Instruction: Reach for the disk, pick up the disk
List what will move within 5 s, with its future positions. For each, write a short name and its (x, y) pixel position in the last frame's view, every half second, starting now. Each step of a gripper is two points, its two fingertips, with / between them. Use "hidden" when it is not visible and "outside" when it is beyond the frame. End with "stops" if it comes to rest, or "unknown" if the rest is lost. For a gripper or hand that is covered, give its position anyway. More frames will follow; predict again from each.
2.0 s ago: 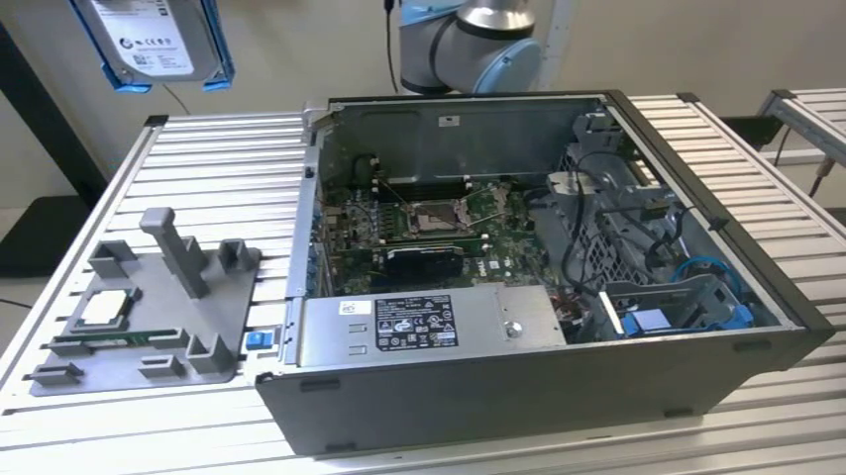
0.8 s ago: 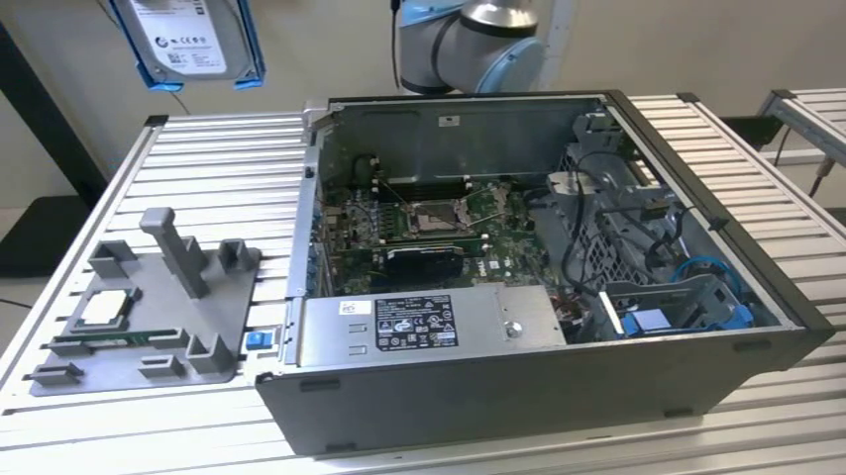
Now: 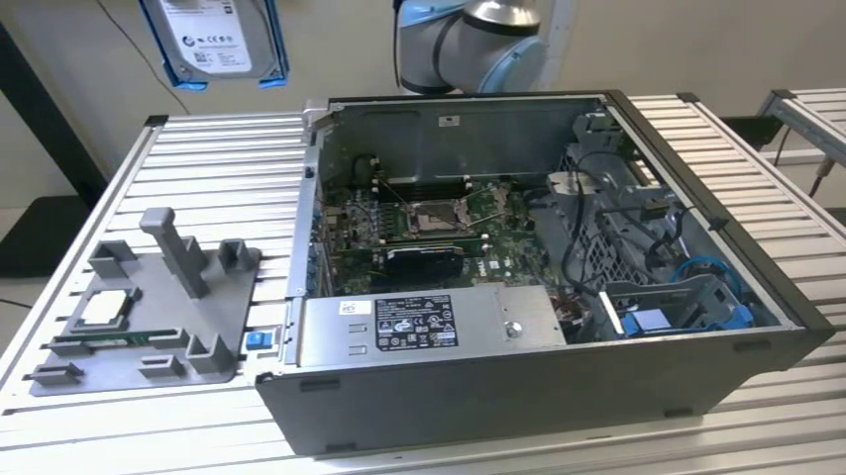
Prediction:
hard disk in blue caddy: (213, 18) (230, 18) (248, 17) (269, 16) (291, 16) (314, 15) (336, 14) (357, 13) (379, 13) (401, 12) (419, 12)
gripper: (181, 2)/(181, 2) (200, 1)/(200, 1) (217, 0)/(217, 0) outside outside outside outside outside outside outside outside

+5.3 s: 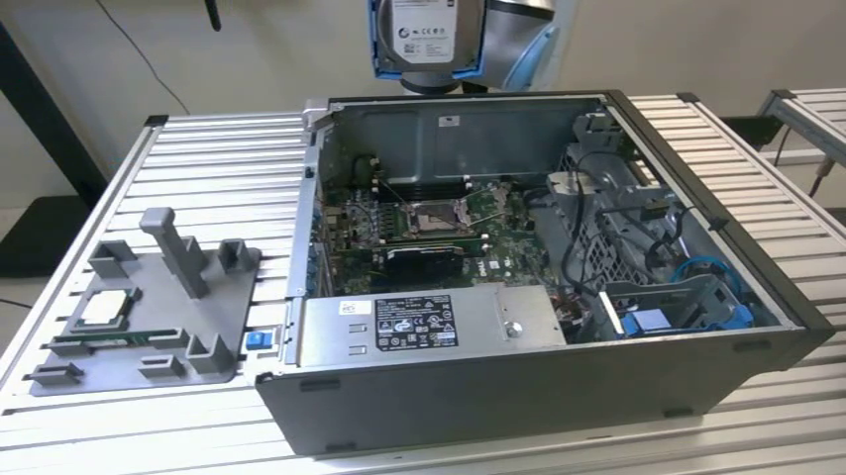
hard disk in blue caddy: (430, 12) (459, 11) (477, 11) (497, 10) (521, 9) (543, 9) (565, 9) (586, 8) (602, 8) (609, 8) (611, 9)

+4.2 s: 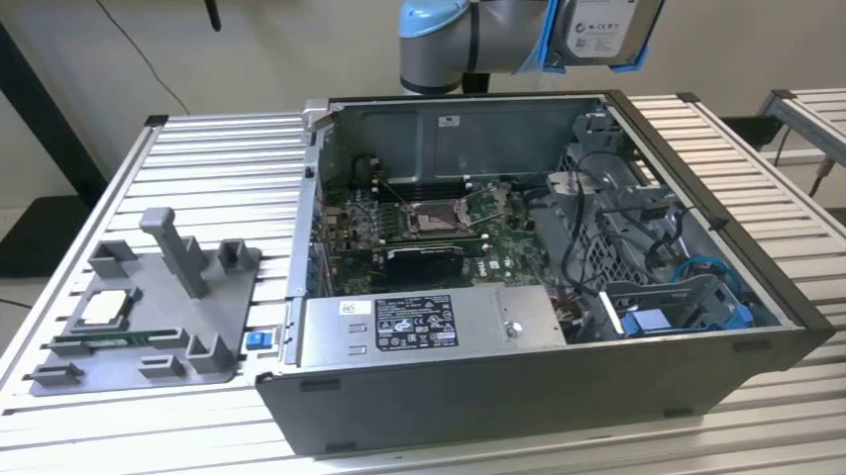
hard disk in blue caddy: (608, 8) (610, 9) (612, 9) (613, 10) (615, 10) (619, 11) (626, 13) (634, 16) (641, 19) (648, 23) (655, 26)
gripper: outside outside outside outside outside outside outside outside (622, 5)/(622, 5) (627, 9)/(627, 9) (633, 13)/(633, 13)

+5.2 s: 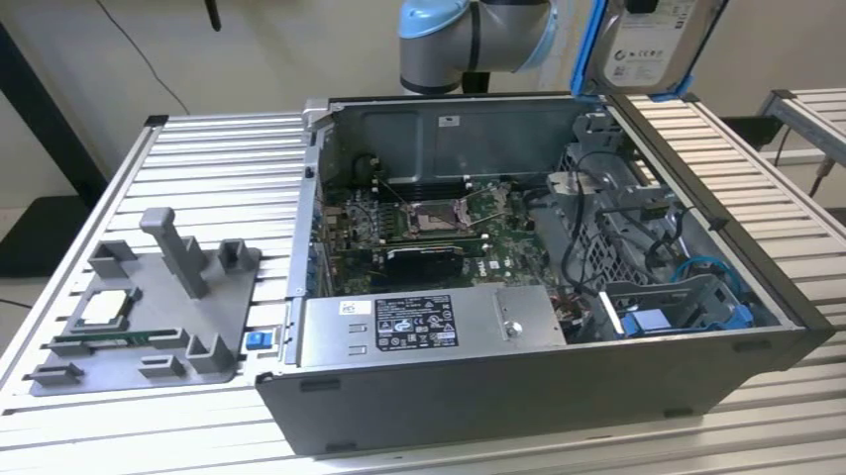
hard disk in blue caddy: (658, 28) (666, 32) (673, 36) (680, 40) (687, 44) (696, 50) (705, 57) (715, 64) (726, 73) (735, 83) (745, 94)
gripper: (635, 15)/(635, 15) (640, 20)/(640, 20) (645, 24)/(645, 24) (652, 31)/(652, 31) (660, 37)/(660, 37) (667, 44)/(667, 44) (675, 51)/(675, 51) (683, 59)/(683, 59) (695, 69)/(695, 69) (707, 80)/(707, 80) (720, 92)/(720, 92)

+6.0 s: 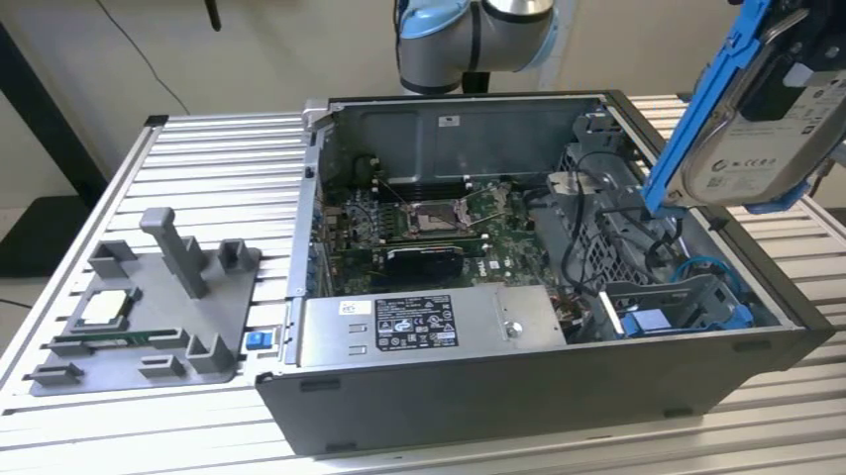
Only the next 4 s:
hard disk in blue caddy: (764, 115) (760, 125) (756, 136) (750, 148) (743, 160) (740, 164) (740, 164) (737, 169) (735, 173)
gripper: (747, 119)/(747, 119) (749, 136)/(749, 136) (741, 148)/(741, 148) (733, 160)/(733, 160) (726, 171)/(726, 171) (724, 175)/(724, 175) (723, 175)/(723, 175) (720, 180)/(720, 180) (719, 182)/(719, 182)

